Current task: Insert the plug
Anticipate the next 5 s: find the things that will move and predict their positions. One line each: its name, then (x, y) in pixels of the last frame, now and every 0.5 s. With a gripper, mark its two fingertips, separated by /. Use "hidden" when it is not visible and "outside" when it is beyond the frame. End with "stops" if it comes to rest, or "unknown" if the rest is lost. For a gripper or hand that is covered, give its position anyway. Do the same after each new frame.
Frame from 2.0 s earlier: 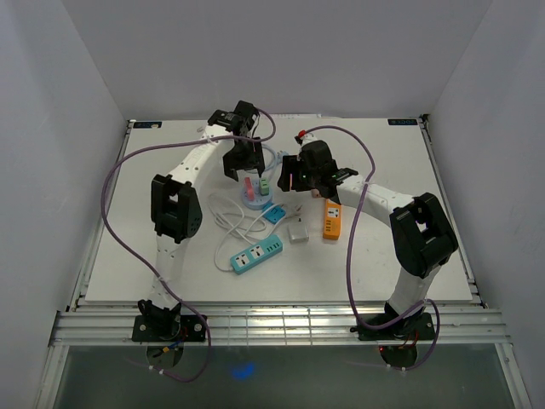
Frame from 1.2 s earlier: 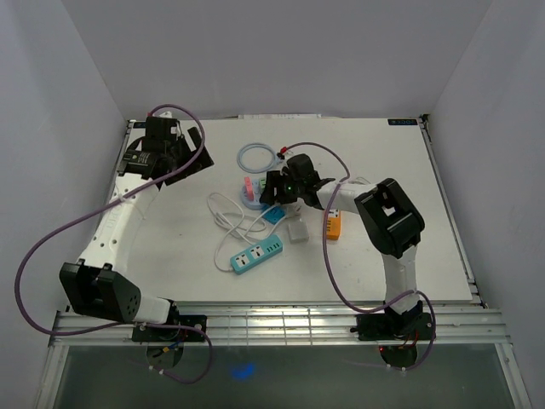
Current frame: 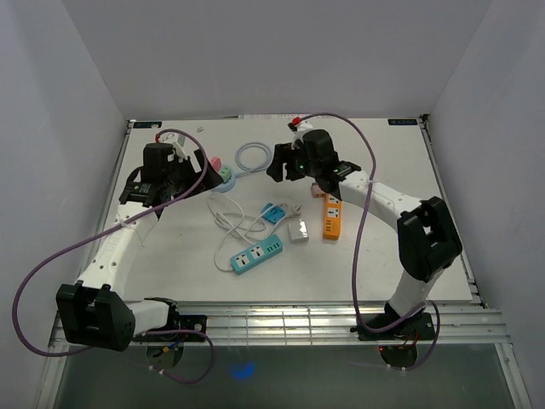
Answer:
white charger plug: (297, 231) (297, 231) (297, 231) (297, 231) (297, 231) hidden (294, 225) (290, 225) (290, 224) (287, 221) (278, 204)
robot's left gripper: (198, 188)/(222, 179) (233, 199)/(257, 194) (248, 204)/(267, 199) (246, 211)/(267, 206) (242, 215)/(266, 209) (247, 219)/(270, 213) (268, 223)/(289, 218) (278, 221)/(295, 215) (287, 223)/(295, 219) (287, 223)/(294, 219) (273, 208)/(277, 205)
robot's right gripper: (268, 172)/(285, 167) (302, 198)/(320, 195) (296, 212)/(312, 208) (292, 231)/(315, 225) (290, 239)/(311, 233) (295, 242)/(310, 235) (290, 235)/(305, 225) (287, 233)/(301, 222) (288, 235)/(301, 225) (284, 235)/(303, 219) (280, 217)/(300, 205)

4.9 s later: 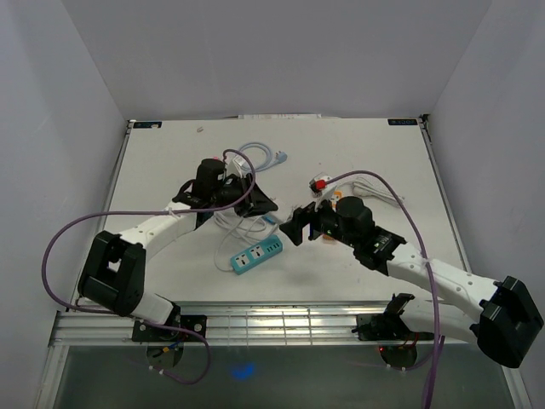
white charger plug: (278, 208) (277, 192) (277, 188) (277, 188) (277, 192) (278, 199) (264, 220) (265, 235) (266, 243) (263, 245) (262, 246)
robot's left gripper: (272, 211)/(278, 207) (274, 191)/(277, 191) (269, 188)/(270, 188) (269, 187)/(269, 188) (261, 194)/(264, 195) (234, 202)/(248, 197) (221, 232)/(239, 223) (221, 244)/(236, 234) (222, 248)/(234, 240) stops
robot's right gripper: (280, 225)/(300, 211) (277, 199)/(291, 195) (274, 194)/(279, 190) (273, 193)/(275, 191) (275, 199)/(278, 198) (278, 201)/(285, 200) (264, 226)/(272, 222) (262, 243)/(270, 237) (262, 250)/(270, 244) (257, 252)/(264, 247) (257, 252)/(264, 247)

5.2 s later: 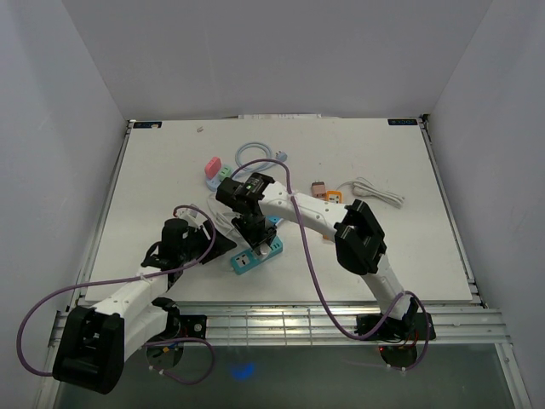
robot's left gripper: (224, 250)/(235, 243) (230, 252)/(241, 246) (237, 257)/(247, 254) (238, 256)/(247, 253) (234, 257)/(248, 253) (228, 246)/(246, 241) (221, 241)/(240, 234) (222, 225)/(242, 217) (217, 220)/(236, 210) stops
robot's right gripper: (259, 253)/(267, 247) (259, 252)/(266, 247) (258, 253)/(265, 248) (257, 253)/(264, 248) (257, 252)/(264, 247) (254, 245)/(267, 236) (249, 226)/(268, 215) (273, 209)/(289, 196) (267, 203)/(279, 189) (270, 193)/(283, 181) (308, 185)/(326, 178)

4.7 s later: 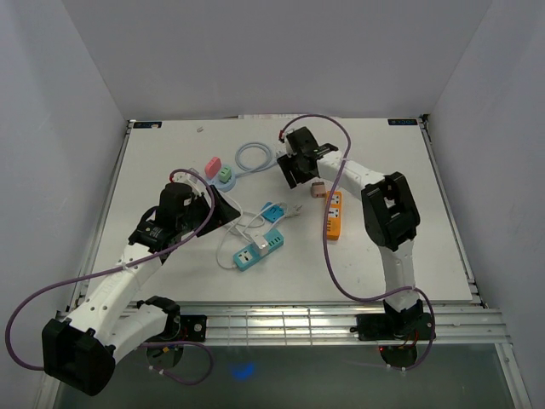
pinkish-brown plug: (318, 190) (318, 190) (317, 190) (298, 194) (272, 204) hidden hidden hidden (263, 203) (257, 196) (255, 197)
robot's left gripper: (220, 222)/(239, 213) (220, 222)/(239, 213) (221, 221)/(240, 213) (234, 215)/(253, 207) (248, 212)/(264, 203) (255, 211)/(270, 203) (263, 207)/(268, 205) (262, 212)/(267, 209) (258, 202)/(261, 201) (253, 195)/(253, 195) (252, 195)/(252, 195)
robot's right gripper: (291, 184)/(308, 176) (308, 186)/(325, 181) (312, 194)/(324, 191) (295, 197)/(305, 191) (271, 212)/(280, 202) (263, 214)/(271, 204) (261, 215)/(270, 205) (264, 225)/(280, 203) (270, 215)/(283, 197) (268, 204)/(275, 199) (261, 195)/(266, 193)

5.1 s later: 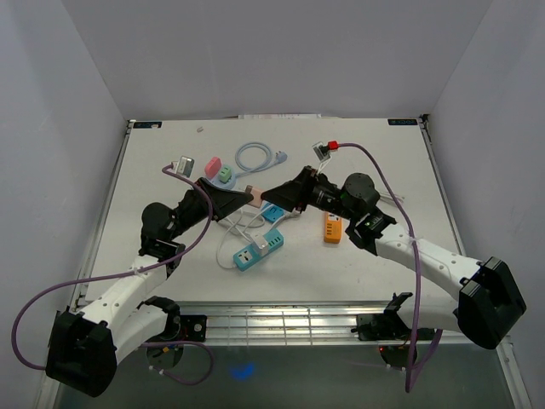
teal power strip: (258, 250) (258, 250) (258, 250) (258, 250) (258, 250) (258, 250) (258, 250) (258, 250) (258, 250) (262, 254) (269, 252)
pinkish-brown plug: (255, 197) (254, 197) (254, 196) (256, 201) (251, 194) (259, 224) (287, 234) (290, 241) (287, 243) (281, 230) (289, 216)
small blue adapter: (273, 213) (273, 213) (273, 213) (273, 213) (273, 213) (273, 213) (273, 213) (273, 213) (271, 212) (257, 207) (245, 204)
robot's left gripper: (252, 195)/(252, 195) (252, 196)/(252, 196) (252, 194)/(252, 194) (246, 199)/(254, 197) (210, 203)/(229, 192) (201, 221)/(219, 208) (217, 239)/(226, 233) (227, 250)/(227, 250) (233, 255)/(233, 255) (253, 261)/(253, 261) (256, 257)/(256, 257)
robot's right gripper: (261, 194)/(266, 192) (256, 196)/(259, 194) (255, 194)/(257, 194) (259, 199)/(262, 199) (251, 192)/(257, 191) (252, 220)/(259, 217) (286, 232)/(294, 230) (290, 237)/(298, 237) (285, 240)/(293, 241) (277, 225)/(284, 226) (287, 208)/(295, 207)

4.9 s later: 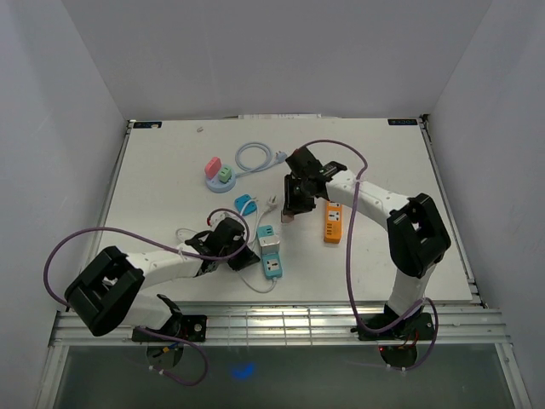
pinkish-brown plug: (287, 216) (295, 220) (284, 246) (275, 256) (273, 259) (273, 261) (274, 262) (273, 262) (271, 264) stops
robot's left gripper: (258, 258)/(258, 258) (248, 246)/(248, 246) (230, 232)/(230, 232) stops
robot's right gripper: (284, 213)/(292, 213) (294, 217)/(302, 215) (279, 244)/(287, 242) (270, 253)/(278, 251) (268, 256)/(276, 254) (268, 257)/(276, 256) (270, 258)/(278, 256) (269, 258)/(277, 256) (267, 260)/(275, 258) stops

